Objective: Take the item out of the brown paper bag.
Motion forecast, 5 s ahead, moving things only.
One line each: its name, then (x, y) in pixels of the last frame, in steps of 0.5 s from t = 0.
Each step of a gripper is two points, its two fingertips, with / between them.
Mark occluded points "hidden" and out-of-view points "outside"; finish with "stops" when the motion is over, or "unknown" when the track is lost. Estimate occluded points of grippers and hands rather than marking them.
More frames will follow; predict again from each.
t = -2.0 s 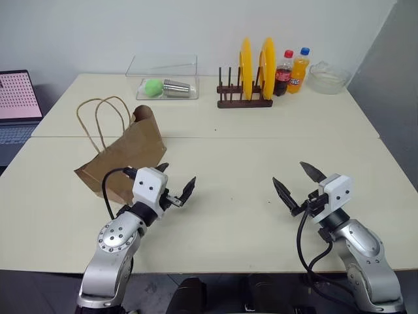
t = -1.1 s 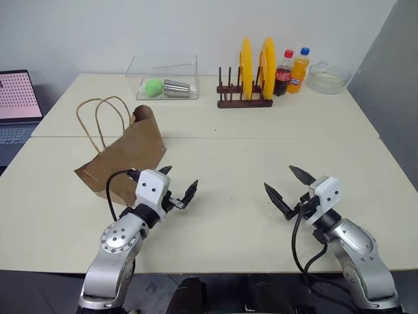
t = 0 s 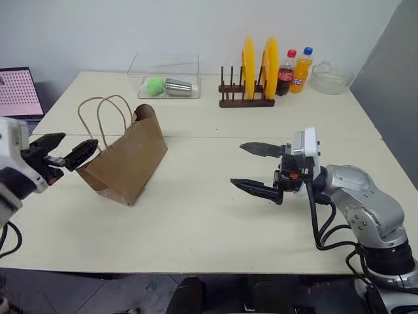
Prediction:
brown paper bag: (124, 158) (124, 158) (124, 158) (125, 149) (154, 139) (190, 139) (217, 140) (217, 138) (219, 134) (217, 134) (212, 137)
left gripper: (66, 133)/(98, 140) (91, 121)/(118, 130) (105, 112)/(114, 116) (124, 90)/(127, 92) (161, 80)/(163, 83) (200, 82)/(201, 85) (231, 86)/(232, 89) (229, 81)/(230, 84) (231, 77)/(232, 80) (231, 78)/(232, 81) (219, 76)/(229, 99)
right gripper: (240, 146)/(230, 180) (235, 147)/(229, 188) (236, 148)/(230, 188) (244, 147)/(235, 185) (260, 150)/(246, 183) (275, 159)/(254, 187) (285, 169)/(260, 192) (285, 166)/(258, 190) (284, 166)/(258, 190) (284, 163)/(258, 186) (282, 163)/(255, 187)

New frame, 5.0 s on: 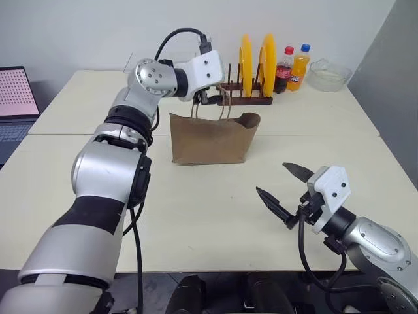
brown paper bag: (212, 137) (210, 137) (210, 137) (210, 137) (210, 137) (201, 147) (199, 150) (202, 162) (208, 183) (212, 180) (212, 180)
left gripper: (219, 76)/(229, 99) (187, 82)/(200, 104) (169, 111)/(185, 132) (171, 148)/(190, 169) (172, 185)/(195, 207) (176, 201)/(194, 229) (170, 212)/(186, 242) (165, 215)/(182, 247) (161, 221)/(178, 253) (163, 184)/(175, 218) (197, 196)/(191, 232)
right gripper: (282, 163)/(255, 187) (273, 154)/(248, 181) (260, 142)/(241, 164) (243, 132)/(233, 145) (227, 123)/(225, 126) (218, 145)/(218, 149) (213, 162)/(214, 165) (216, 170)/(217, 173) (223, 178)/(224, 181) (231, 186)/(232, 196) (253, 210)/(248, 245)

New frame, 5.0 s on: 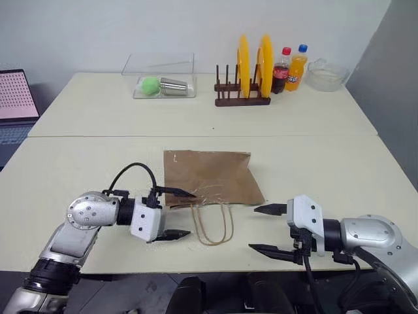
brown paper bag: (212, 180) (212, 180) (213, 175) (215, 169) (217, 165) (221, 160) (216, 157) (218, 158) (219, 158) (221, 160) (217, 157)
left gripper: (197, 196)/(191, 232) (217, 211)/(209, 239) (222, 195)/(216, 215) (227, 179)/(224, 191) (231, 166)/(230, 170) (231, 118)/(233, 121) (219, 84)/(221, 88) (227, 92)/(228, 95) (234, 99)/(235, 103) stops
right gripper: (253, 210)/(248, 245) (257, 212)/(251, 247) (244, 209)/(241, 240) (232, 207)/(231, 233) (221, 211)/(222, 224) (226, 218)/(227, 220) (225, 220)/(225, 223) (222, 189)/(221, 200) (218, 157)/(216, 177) (217, 151)/(217, 177) (217, 153)/(217, 173)

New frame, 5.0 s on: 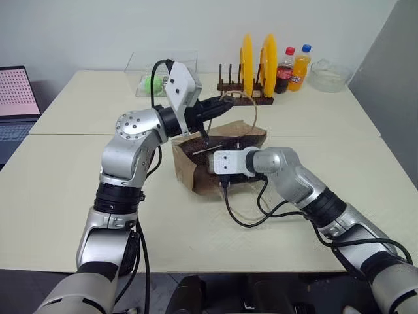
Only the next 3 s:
brown paper bag: (217, 157) (225, 153) (235, 152) (230, 152) (225, 152) (225, 151) (220, 148)
white bottle with blue label: (226, 163) (249, 110) (289, 48) (298, 109) (305, 158) (306, 162) (306, 162)
left gripper: (233, 97)/(234, 101) (227, 99)/(228, 102) (222, 99)/(223, 103) (224, 100)/(225, 103) (225, 100)/(227, 103) (221, 101)/(222, 105) (189, 95)/(207, 118)
right gripper: (217, 153)/(217, 173) (247, 98)/(238, 122) (294, 34)/(274, 62) (297, 97)/(286, 120) (300, 145)/(297, 167) (300, 122)/(281, 152) (276, 137)/(250, 162)

